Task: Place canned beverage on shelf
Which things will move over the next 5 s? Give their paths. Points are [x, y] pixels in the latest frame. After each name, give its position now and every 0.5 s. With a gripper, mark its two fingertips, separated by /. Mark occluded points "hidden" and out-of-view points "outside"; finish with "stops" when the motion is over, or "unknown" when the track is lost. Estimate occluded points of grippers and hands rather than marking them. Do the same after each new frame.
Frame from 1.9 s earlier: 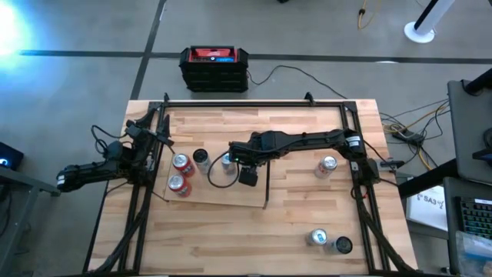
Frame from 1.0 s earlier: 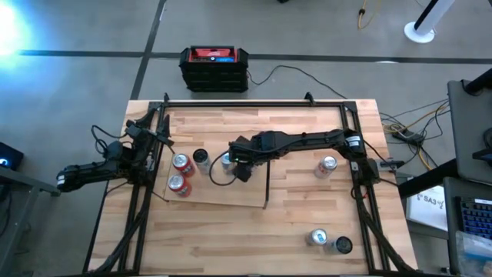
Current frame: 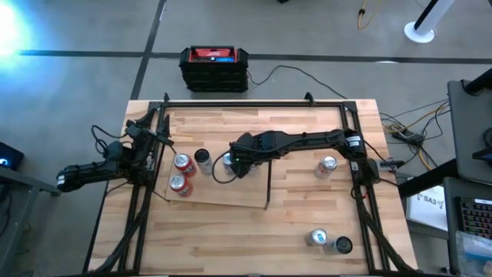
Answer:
robot's right gripper: [240, 160]/[252, 152] [239, 158]/[252, 152] [239, 159]/[253, 151] [239, 161]/[252, 148] [241, 167]/[247, 149] [253, 170]/[251, 151] [258, 169]/[247, 152] stops

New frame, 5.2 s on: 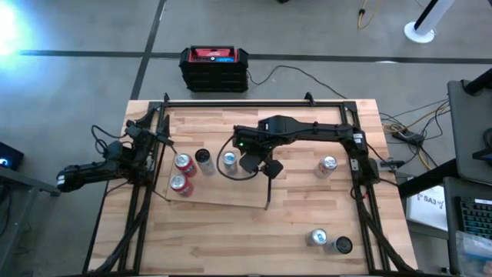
robot's right gripper: [255, 169]/[241, 154] [257, 166]/[251, 146] [269, 151]/[283, 137] [298, 161]/[317, 157] [310, 170]/[330, 171] [297, 164]/[315, 164] [309, 167]/[329, 170] [312, 167]/[331, 172] [315, 163]/[332, 171] [314, 162]/[329, 168] [308, 163]/[323, 167]

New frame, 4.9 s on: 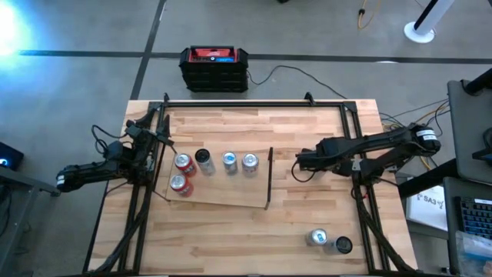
silver soda can with red lettering: [323, 168] [313, 169] hidden hidden hidden hidden hidden hidden hidden hidden hidden
robot's right gripper: [309, 163]/[324, 168] [296, 167]/[311, 167] [283, 191]/[298, 187] [283, 212]/[297, 206] [275, 230]/[286, 219] [265, 233]/[270, 216] [258, 241]/[256, 222] [249, 234]/[246, 215] [245, 221]/[241, 203] [240, 200]/[241, 183] [241, 196]/[245, 179]

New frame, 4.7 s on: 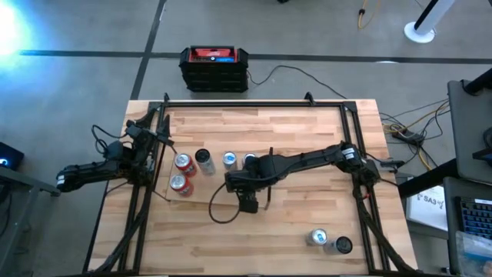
robot's right gripper: [240, 197]/[242, 180] [242, 195]/[246, 179] [242, 195]/[248, 177] [242, 193]/[249, 176] [244, 195]/[252, 178] [249, 199]/[256, 180] [270, 200]/[283, 186] [285, 225]/[304, 220] [300, 231]/[321, 232] [304, 239]/[325, 244] [304, 237]/[324, 242]

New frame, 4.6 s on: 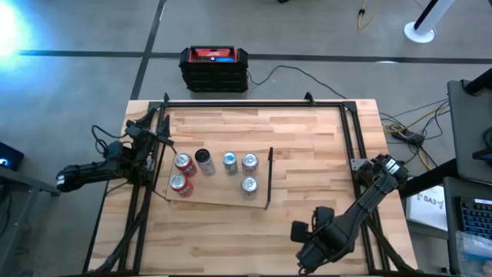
robot's right gripper: [304, 239]/[325, 244] [304, 236]/[324, 242] [301, 239]/[320, 245] [302, 239]/[318, 244] [302, 241]/[315, 244] [289, 238]/[302, 238] [271, 232]/[281, 226] [262, 231]/[267, 220] [262, 231]/[267, 219] [261, 227]/[266, 214] [261, 231]/[267, 215]

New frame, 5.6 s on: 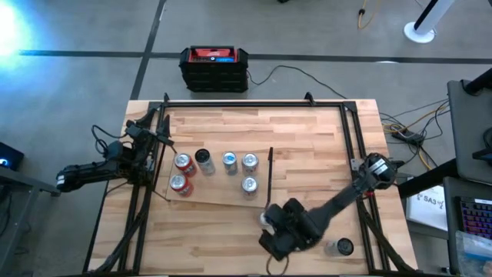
slim silver can with blue tab: [267, 220] [266, 220] [265, 220] [265, 220] [265, 220] [261, 222] [257, 224] [249, 222] [237, 217] stops
robot's right gripper: [259, 231]/[272, 215] [258, 226]/[273, 212] [255, 223]/[271, 210] [254, 223]/[270, 210] [251, 227]/[265, 214] [248, 227]/[260, 215] [243, 230]/[255, 217] [235, 226]/[247, 212] [219, 219]/[229, 204] [216, 219]/[225, 203] [224, 223]/[235, 208]

